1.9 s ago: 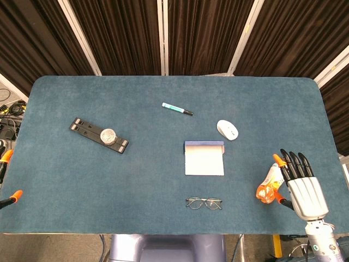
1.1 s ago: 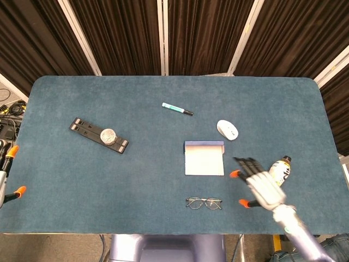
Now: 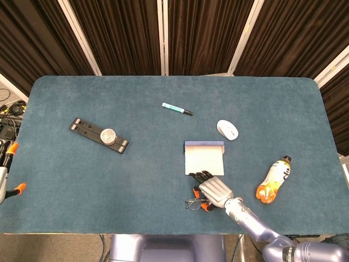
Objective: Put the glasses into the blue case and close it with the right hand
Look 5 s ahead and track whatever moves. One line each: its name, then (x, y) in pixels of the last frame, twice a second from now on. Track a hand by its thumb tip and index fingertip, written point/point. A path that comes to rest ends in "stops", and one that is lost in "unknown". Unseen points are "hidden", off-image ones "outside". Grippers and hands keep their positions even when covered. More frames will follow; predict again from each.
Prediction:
thin-framed glasses: (203, 204) (203, 205) (203, 205) (204, 204) (205, 205) (202, 197) (200, 173) (204, 157) (206, 153) stops
right robot hand: (202, 204)/(197, 197) (201, 204)/(198, 197) (203, 204)/(200, 198) (205, 203)/(202, 198) (204, 202)/(203, 200) (201, 196)/(201, 194) (199, 173)/(199, 171) (204, 157)/(204, 155) (206, 151)/(206, 149) (206, 148)/(201, 137) (204, 157)/(195, 128)

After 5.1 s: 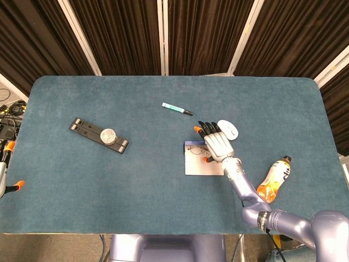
right robot hand: (204, 158)/(195, 127) (208, 160)/(198, 129) (210, 153)/(203, 122) (208, 152)/(201, 121) (212, 171)/(198, 141) (208, 179)/(193, 152) (207, 177)/(193, 152) (208, 176)/(195, 153) (207, 176)/(197, 155) (207, 175)/(198, 157) (206, 174)/(198, 157)

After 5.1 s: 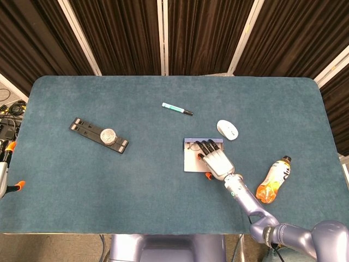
thin-framed glasses: (203, 146) (202, 141) (202, 142) (201, 153) (198, 170) hidden hidden hidden hidden hidden hidden
blue glasses case: (203, 155) (202, 147) (202, 147) (201, 156) (199, 170) (197, 174) stops
right robot hand: (206, 174)/(198, 157) (204, 162)/(200, 154) (205, 160)/(201, 154) (206, 165)/(202, 160) (207, 173)/(200, 168) (202, 174)/(194, 168) (199, 172)/(185, 157) (200, 175)/(181, 154) (202, 181)/(181, 161) (201, 182)/(188, 170) (209, 185)/(187, 162)

